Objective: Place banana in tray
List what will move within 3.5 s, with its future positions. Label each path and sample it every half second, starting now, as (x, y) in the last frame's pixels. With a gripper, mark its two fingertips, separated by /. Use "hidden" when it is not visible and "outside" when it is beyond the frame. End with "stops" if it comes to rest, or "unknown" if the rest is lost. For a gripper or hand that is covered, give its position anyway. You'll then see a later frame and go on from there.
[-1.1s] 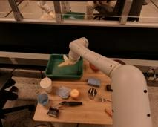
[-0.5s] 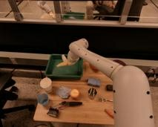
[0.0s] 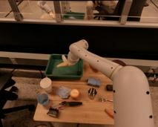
pale yellow banana: (65, 63) (65, 63) (65, 63) (64, 63) (63, 63) (64, 66) (69, 73) (68, 73)
robot's right gripper: (68, 65)/(68, 64) (68, 64)/(68, 64) (68, 64)/(68, 64) (68, 65)/(67, 63) (68, 68)/(65, 59) (69, 71)/(65, 57) (68, 69)/(66, 62) (71, 70)/(68, 60)

